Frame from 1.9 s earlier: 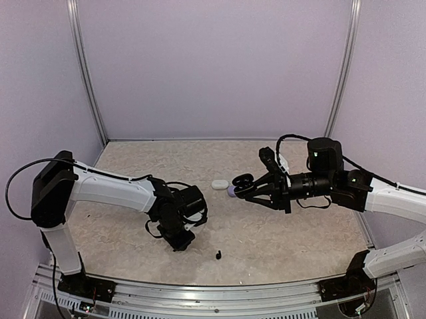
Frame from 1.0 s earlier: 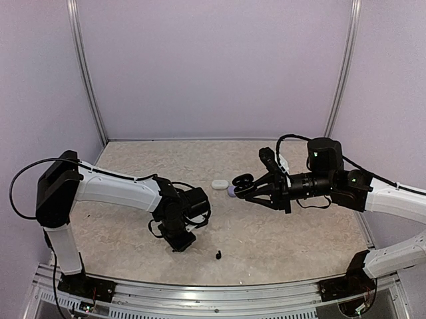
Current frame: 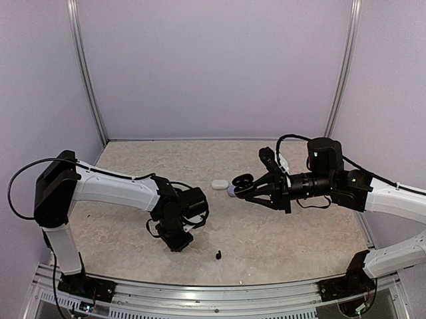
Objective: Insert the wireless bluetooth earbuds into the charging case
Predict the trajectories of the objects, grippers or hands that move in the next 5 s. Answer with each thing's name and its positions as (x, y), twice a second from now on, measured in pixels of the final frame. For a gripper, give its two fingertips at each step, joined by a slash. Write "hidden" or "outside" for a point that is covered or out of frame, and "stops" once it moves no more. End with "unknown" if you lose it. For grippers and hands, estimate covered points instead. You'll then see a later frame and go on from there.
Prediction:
black charging case: (244, 185) (243, 174) (242, 168) (239, 173) (235, 177) stops
first black earbud: (175, 250) (187, 201) (198, 169) (209, 172) (219, 175) (226, 176) stops
robot's left gripper: (176, 246)/(180, 250) (195, 193)/(199, 196) (194, 153)/(197, 155) (207, 156)/(209, 161) (217, 166)/(219, 171) (222, 169)/(224, 175) (221, 168)/(224, 173) (223, 168)/(225, 174) (222, 167)/(226, 173) (224, 168)/(227, 174) (222, 171)/(225, 177)
robot's right gripper: (246, 196)/(247, 190) (244, 183)/(245, 176) (242, 181)/(243, 173) (238, 191)/(239, 181) (235, 192)/(235, 181) stops

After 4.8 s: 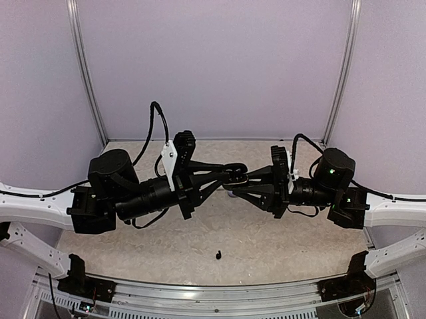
black charging case: (235, 176) (235, 177) (235, 175) (236, 170) (236, 168) (238, 170) (238, 171) (238, 172) (239, 172) (244, 165) (242, 175)
first black earbud: (228, 177) (227, 178) (228, 175) (230, 170) (230, 168) (230, 170) (231, 171) (232, 173) (233, 173) (236, 167) (233, 178)
robot's left gripper: (224, 169)/(227, 175) (220, 174)/(222, 180) (222, 169)/(225, 175) (225, 163)/(229, 167) (225, 162)/(229, 165) (224, 164)/(229, 168) (225, 166)/(229, 170) (227, 171)/(231, 175) (228, 171)/(233, 177) (206, 174)/(218, 192) (199, 167)/(210, 193)
robot's right gripper: (234, 190)/(234, 181) (234, 193)/(234, 184) (233, 189)/(234, 180) (234, 183)/(237, 175) (235, 180)/(238, 173) (237, 183)/(240, 175) (238, 184)/(240, 175) (238, 186)/(240, 178) (239, 185)/(241, 176) (244, 177)/(247, 167) (243, 194)/(243, 184)

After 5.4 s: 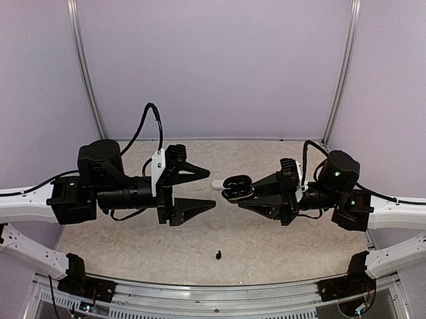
black charging case: (238, 189) (235, 191) (234, 189) (233, 188) (233, 189) (231, 192) (229, 197) (229, 198) (241, 183) (254, 173) (261, 172)
first black earbud: (230, 193) (227, 195) (226, 193) (225, 192) (225, 193) (224, 196) (222, 201) (223, 202) (235, 187) (248, 176) (255, 174)
robot's left gripper: (209, 174)/(215, 204) (215, 174)/(221, 202) (218, 175)/(224, 200) (222, 175)/(228, 198) (222, 173)/(227, 201) (210, 172)/(215, 202) (215, 176)/(220, 204) (219, 172)/(225, 197) (212, 168)/(219, 195) (201, 218)/(208, 234) (205, 250)/(213, 264)
robot's right gripper: (240, 202)/(239, 192) (238, 205)/(236, 196) (236, 204)/(235, 194) (235, 203)/(234, 194) (235, 203)/(234, 194) (234, 207)/(232, 198) (232, 212)/(231, 203) (233, 212)/(231, 203) (238, 200)/(237, 191) (257, 181)/(258, 175) (262, 182)/(263, 176)

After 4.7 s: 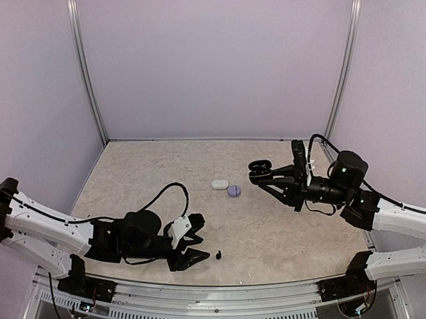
second black earbud: (218, 255) (218, 252) (217, 248) (217, 245) (218, 245) (219, 245) (223, 248) (227, 250) (229, 252) (226, 254) (216, 253)
robot's left gripper: (202, 240)/(209, 255) (207, 253)/(216, 266) (207, 244)/(215, 254) (197, 238)/(204, 249) (214, 232)/(222, 238) (215, 238)/(223, 241) (218, 241)/(226, 244) (227, 239)/(235, 245) (222, 238)/(236, 248) (217, 239)/(231, 249) (207, 241)/(217, 251)

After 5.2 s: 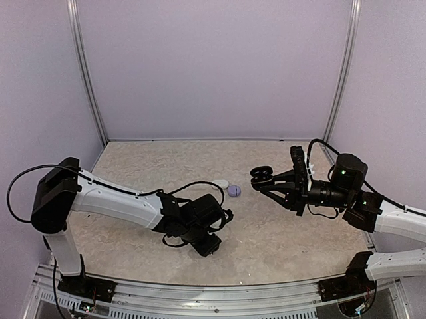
robot's left gripper: (207, 240)/(217, 250) (216, 236)/(224, 243) (213, 246)/(218, 252) (215, 249)/(219, 253) (220, 253)/(224, 258) (222, 256)/(227, 264) (219, 255)/(224, 265) (207, 252)/(211, 258) (213, 252)/(217, 260) (218, 253)/(221, 259) (217, 253)/(219, 257)

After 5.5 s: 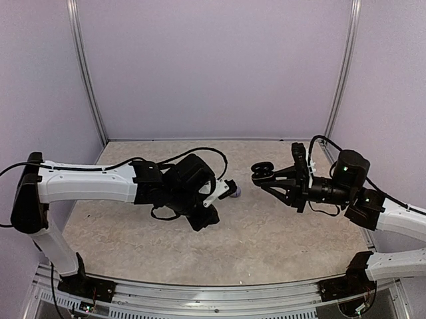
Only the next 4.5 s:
black charging case: (263, 173) (255, 170) (247, 167) (246, 167) (247, 168) (248, 168) (249, 167) (249, 166) (249, 163) (253, 159)
first black earbud: (257, 175) (248, 172) (240, 169) hidden hidden hidden hidden hidden (243, 163) (247, 161)
second black earbud: hidden hidden (234, 151) hidden hidden hidden hidden hidden hidden (247, 150)
robot's left gripper: (215, 218)/(217, 222) (208, 152)/(211, 156) (227, 142)/(229, 147) (243, 153)/(246, 158) (249, 156)/(252, 161) (255, 157)/(258, 161) (257, 156)/(259, 161) (263, 157)/(265, 161) (264, 131)/(267, 135) (238, 152)/(242, 155)
robot's right gripper: (263, 184)/(264, 178) (258, 179)/(259, 170) (246, 178)/(248, 169) (242, 179)/(244, 169) (242, 180)/(244, 170) (243, 179)/(245, 169) (245, 178)/(247, 168) (245, 179)/(248, 170) (243, 175)/(246, 167) (250, 168)/(255, 162)

